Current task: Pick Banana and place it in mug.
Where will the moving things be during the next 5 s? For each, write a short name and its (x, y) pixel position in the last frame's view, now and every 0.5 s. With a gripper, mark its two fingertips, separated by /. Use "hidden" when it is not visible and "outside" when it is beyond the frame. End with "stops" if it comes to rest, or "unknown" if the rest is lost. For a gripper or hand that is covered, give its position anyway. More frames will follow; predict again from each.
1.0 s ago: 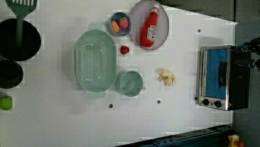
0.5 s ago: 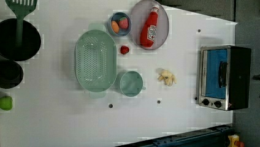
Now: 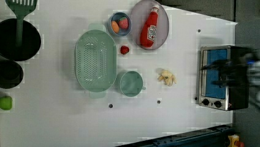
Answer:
yellow peeled toy banana: (167, 77) (167, 77) (167, 77) (168, 77) (175, 76) (190, 75) (203, 70) (176, 82) (151, 86) (137, 80) (129, 82)
black robot gripper: (201, 69)/(211, 83) (166, 84)/(179, 89) (162, 78)/(173, 80) (161, 79)/(169, 80) (169, 80)/(174, 80) (181, 80)/(187, 80) (192, 75)/(198, 76) (166, 88)/(172, 88) (143, 93)/(151, 95) (134, 88)/(147, 93) (147, 81)/(160, 88)

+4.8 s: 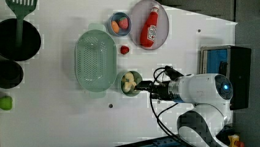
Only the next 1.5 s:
black robot gripper: (134, 88)/(148, 93) (166, 70)/(179, 82) (222, 63)/(230, 81) (252, 69)/(259, 90)

